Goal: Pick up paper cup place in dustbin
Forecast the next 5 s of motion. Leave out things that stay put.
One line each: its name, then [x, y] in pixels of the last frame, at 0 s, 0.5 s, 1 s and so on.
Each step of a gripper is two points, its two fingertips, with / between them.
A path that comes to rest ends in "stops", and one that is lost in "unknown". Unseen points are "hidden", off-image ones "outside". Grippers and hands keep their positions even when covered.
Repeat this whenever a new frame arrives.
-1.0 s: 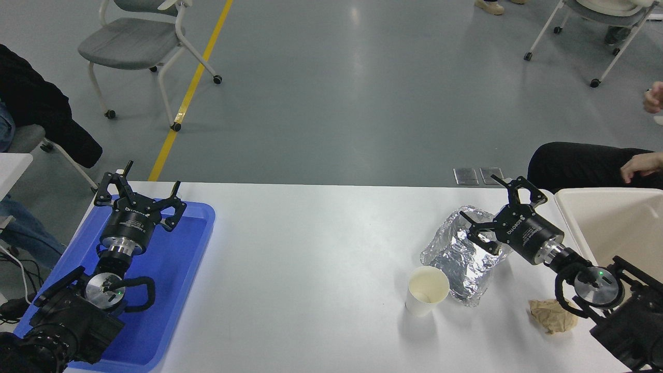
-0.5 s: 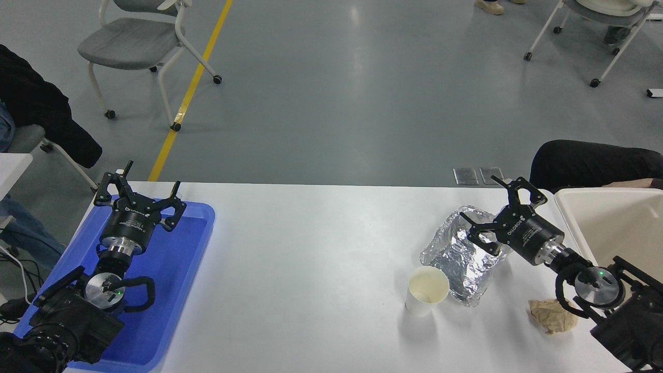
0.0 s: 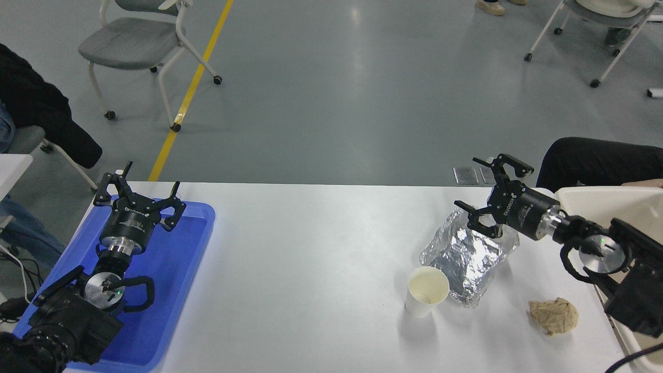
white paper cup: [427, 290] [427, 290] [427, 290] [427, 290] [427, 290] [427, 290] [427, 290] [427, 290] [426, 290] [424, 286] [448, 240]
robot's right gripper: [471, 162]/[456, 202] [453, 132]/[470, 170] [450, 165]/[493, 179] [465, 216]/[518, 212] [461, 232]/[518, 226] [432, 238]/[483, 235] [421, 267]/[466, 266] [428, 289]/[461, 287] [442, 294]/[442, 294] [441, 288]/[441, 288] [467, 244]/[467, 244]

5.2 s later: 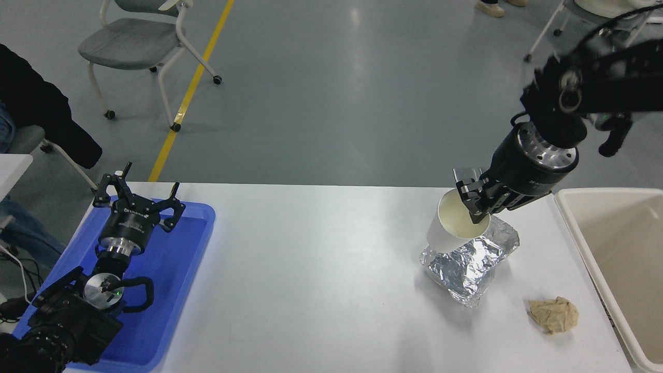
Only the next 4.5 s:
white paper cup: [458, 221] [498, 192] [575, 194] [653, 208] [648, 240] [639, 266] hidden hidden hidden hidden
robot's right gripper: [481, 217]/[481, 217] [507, 190]/[507, 190] [604, 190]/[604, 190] outside outside [630, 267]/outside [622, 266]/outside [605, 213]/[659, 219] [517, 207]/[568, 205] [462, 222]/[515, 216]

